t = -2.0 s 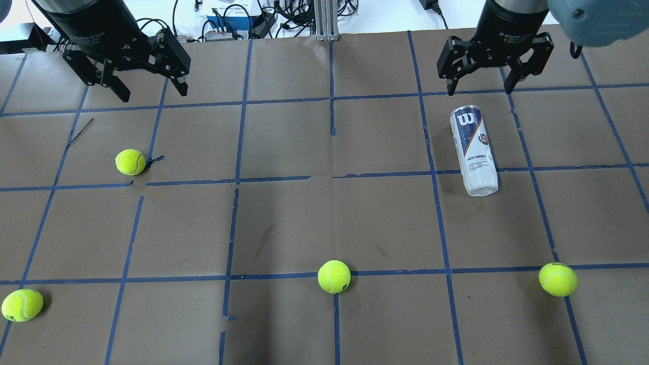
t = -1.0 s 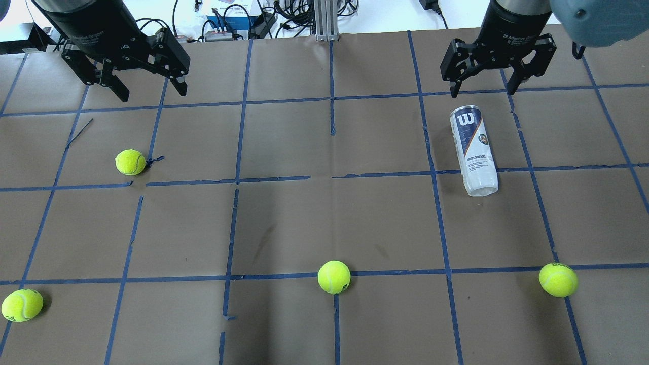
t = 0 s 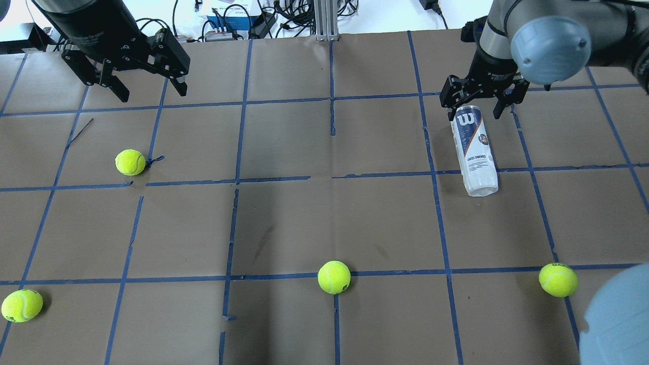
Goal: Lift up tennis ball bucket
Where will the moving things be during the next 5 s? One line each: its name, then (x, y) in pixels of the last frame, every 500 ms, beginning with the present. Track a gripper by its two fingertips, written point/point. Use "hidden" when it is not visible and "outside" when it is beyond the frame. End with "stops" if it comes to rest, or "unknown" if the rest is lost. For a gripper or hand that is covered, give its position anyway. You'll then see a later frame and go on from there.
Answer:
white and blue tennis ball can: (474, 151) (474, 151) (474, 152) (475, 152) (441, 134) (403, 114) (361, 110) (337, 121) (335, 126) (333, 130) (331, 133)
robot's right gripper: (453, 116)/(495, 114) (452, 135)/(489, 133) (452, 144)/(487, 141) (454, 146)/(484, 143) (453, 138)/(472, 136) (392, 116)/(409, 105) (346, 115)/(356, 99) (326, 128)/(333, 109) (325, 134)/(331, 114) (322, 138)/(331, 109) (322, 121)/(334, 91)

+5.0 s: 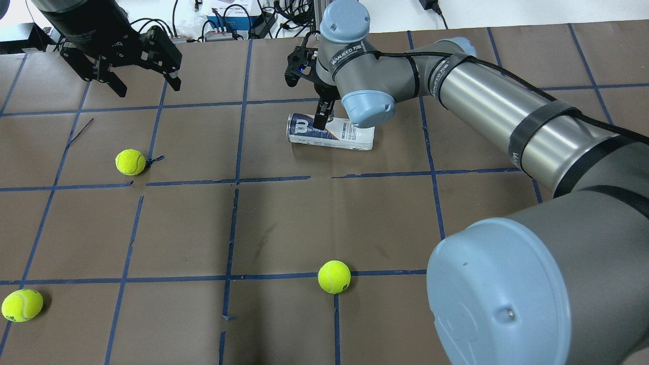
white and blue tennis ball can: (331, 133) (331, 133) (331, 133) (331, 133) (331, 133) (335, 134) (346, 131) (334, 117) (307, 93) (289, 96) (271, 99)
robot's left gripper: (128, 93)/(178, 87) (190, 103)/(227, 89) (241, 114)/(269, 97) (274, 124)/(297, 107) (284, 133)/(305, 118) (296, 133)/(317, 118) (314, 126)/(328, 115) (321, 99)/(322, 97) (294, 73)/(296, 72) (272, 73)/(274, 73) (277, 91)/(279, 92)
robot's right gripper: (322, 124)/(332, 94) (351, 87)/(378, 64) (409, 75)/(451, 64) (444, 90)/(492, 87) (450, 96)/(499, 96) (449, 97)/(499, 98) (448, 95)/(498, 96) (447, 94)/(497, 95) stops

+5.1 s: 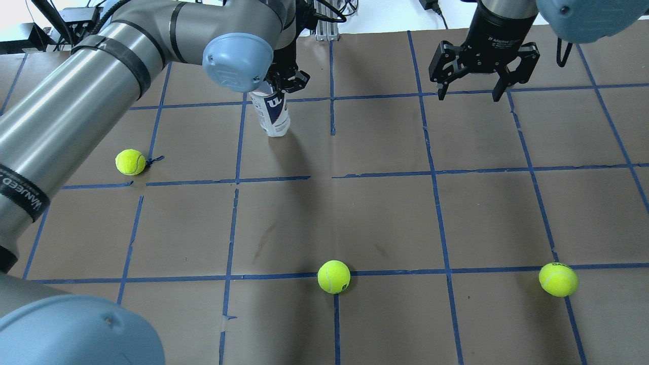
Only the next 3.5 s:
white and blue tennis ball can: (268, 99) (263, 99) (258, 99) stops
robot's left gripper: (278, 93)/(280, 94) (268, 90)/(287, 98) (229, 73)/(271, 88) (185, 75)/(233, 89) (151, 89)/(204, 92) stops

